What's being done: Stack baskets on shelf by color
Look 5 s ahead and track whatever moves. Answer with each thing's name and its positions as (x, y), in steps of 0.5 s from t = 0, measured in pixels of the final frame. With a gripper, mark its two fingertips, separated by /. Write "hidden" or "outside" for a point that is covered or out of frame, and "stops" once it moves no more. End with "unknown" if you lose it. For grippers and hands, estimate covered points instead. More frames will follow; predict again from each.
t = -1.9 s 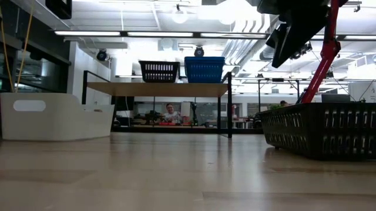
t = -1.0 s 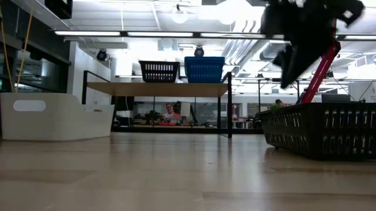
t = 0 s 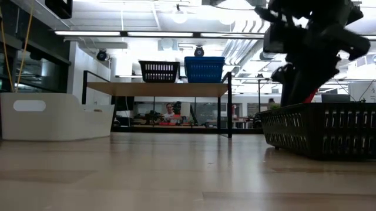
black slotted basket: (326, 130) hidden hidden (165, 14) (158, 37) (162, 44) (163, 50) (159, 69) stops
robot's right gripper: (293, 107)/(286, 110) (293, 129)/(290, 129) (210, 8)/(210, 8) (163, 1)/(163, 1) (166, 33)/(166, 33) (167, 38)/(167, 38) (167, 40)/(167, 40) (168, 41)/(168, 40) (190, 37)/(189, 37) (252, 55)/(248, 59) (284, 53)/(282, 58)

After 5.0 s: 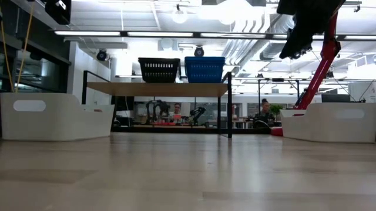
black slotted basket: hidden hidden hidden hidden hidden hidden hidden hidden (9, 0) (110, 0) (142, 12)
robot's right gripper: (284, 53)/(282, 58) (289, 64)/(287, 68) (284, 66)/(282, 70) (282, 66)/(280, 69) (278, 64)/(276, 67) (277, 63)/(274, 67) (277, 63)/(274, 67) (277, 63)/(274, 67) (273, 61)/(271, 65) (266, 55)/(263, 60) (263, 54)/(261, 58)

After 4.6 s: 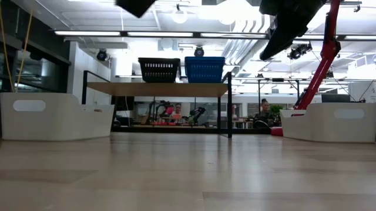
black slotted basket: (135, 0) (143, 15) (151, 31) (157, 45) (159, 60) (159, 67) stops
robot's left gripper: outside (164, 8)/(164, 8) (162, 34)/(162, 34) (164, 35)/(164, 35) (165, 34)/(164, 35) (161, 26)/(161, 27) outside (79, 34)/(69, 24) (60, 80)/(37, 78) (59, 98)/(37, 99) (62, 109)/(41, 112)

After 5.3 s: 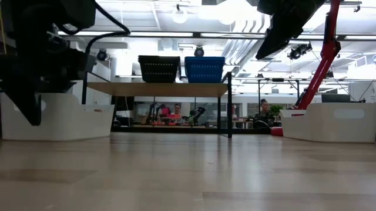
white basket with handle slots: (56, 117) (51, 105) (46, 93) (75, 63) (107, 38) (110, 48) (112, 54) (115, 65) (116, 67) stops
robot's left gripper: (56, 120)/(36, 126) (58, 121)/(43, 126) (28, 98)/(28, 97) (81, 5)/(81, 5) (110, 34)/(110, 34) (121, 44)/(121, 44) (120, 47)/(120, 47) (123, 61)/(123, 61) (125, 66)/(125, 66) (126, 66)/(125, 66) (125, 54)/(121, 55)

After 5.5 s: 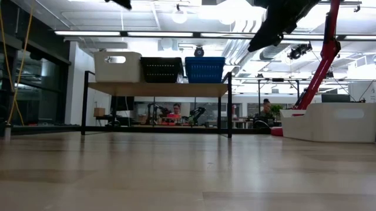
white basket with handle slots: (330, 123) (330, 123) (330, 123) (330, 123) (330, 123) (302, 91) (266, 51) (228, 16) (179, 3) (157, 12) (145, 25)
robot's left gripper: (131, 8)/(129, 3) outside (105, 4)/outside (108, 13)/(100, 1) (108, 13)/(100, 1) (107, 12)/outside outside outside outside outside outside
robot's right gripper: (252, 46)/(250, 51) (251, 45)/(250, 50) (303, 81)/(305, 82) (317, 89)/(319, 90) (322, 112)/(321, 110) (320, 119)/(320, 118) (323, 90)/(323, 91) outside outside outside (132, 3)/(132, 3)

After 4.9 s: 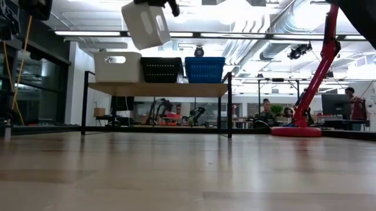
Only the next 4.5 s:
white basket with handle slots: (146, 24) (142, 28) (139, 33) (130, 37) (118, 40) (114, 47) stops
robot's left gripper: outside outside outside outside outside outside outside outside outside (110, 33)/(117, 35)
robot's right gripper: outside (130, 9)/(130, 9) (129, 8)/(130, 9) (129, 8)/(130, 9) (128, 6)/(131, 11) (129, 0)/(133, 7) (174, 15)/(176, 19) (214, 35)/(214, 38) (271, 59)/(272, 63) (274, 56)/(275, 61)

